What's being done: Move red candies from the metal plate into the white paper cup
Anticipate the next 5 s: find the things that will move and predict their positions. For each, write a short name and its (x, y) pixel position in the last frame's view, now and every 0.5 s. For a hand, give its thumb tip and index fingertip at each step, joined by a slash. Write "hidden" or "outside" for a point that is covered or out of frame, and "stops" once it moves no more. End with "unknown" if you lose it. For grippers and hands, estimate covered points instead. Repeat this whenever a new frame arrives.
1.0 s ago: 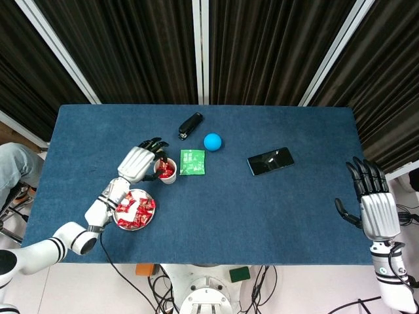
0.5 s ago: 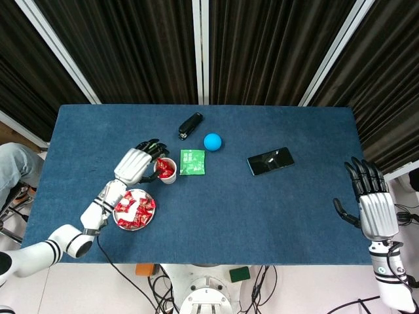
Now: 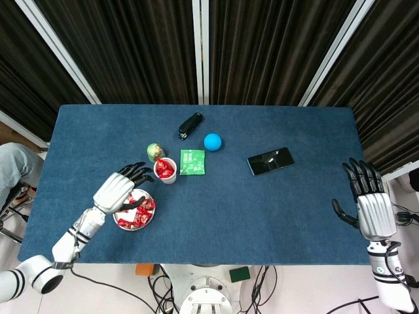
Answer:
red wrapped candy: (122, 208) (121, 208) (122, 207) (121, 208) (121, 206) (126, 186) (155, 169) (161, 168) stops
left robot hand: (144, 198)/(153, 181) (130, 207)/(138, 190) (121, 212)/(128, 199) (119, 212)/(125, 203) (118, 210)/(123, 201) (124, 190)/(126, 181) (152, 173)/(155, 166) (159, 173)/(162, 165) (163, 172)/(166, 163) (162, 171)/(168, 159) (151, 168)/(159, 147)

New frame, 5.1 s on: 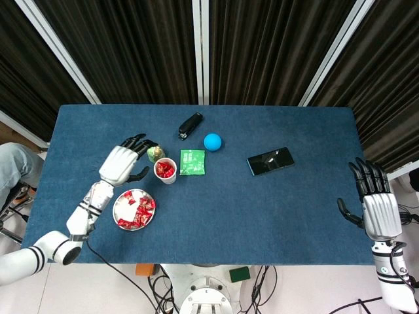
red wrapped candy: (124, 223) (124, 223) (124, 223) (124, 223) (124, 223) (124, 224) (123, 224) (122, 219) (137, 187) (158, 168) (161, 167)
left robot hand: (148, 167)/(157, 145) (94, 197)/(98, 175) (111, 224)/(117, 202) (116, 227)/(122, 211) (119, 227)/(124, 215) (120, 227)/(123, 218) (118, 228)/(120, 220) (117, 223)/(120, 215) (132, 192)/(135, 183) (152, 173)/(155, 164) (154, 171)/(157, 161)

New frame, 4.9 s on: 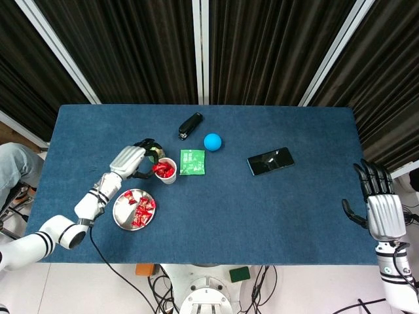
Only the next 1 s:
left robot hand: (154, 171)/(156, 163) (154, 169)/(161, 154) (112, 177)/(117, 159)

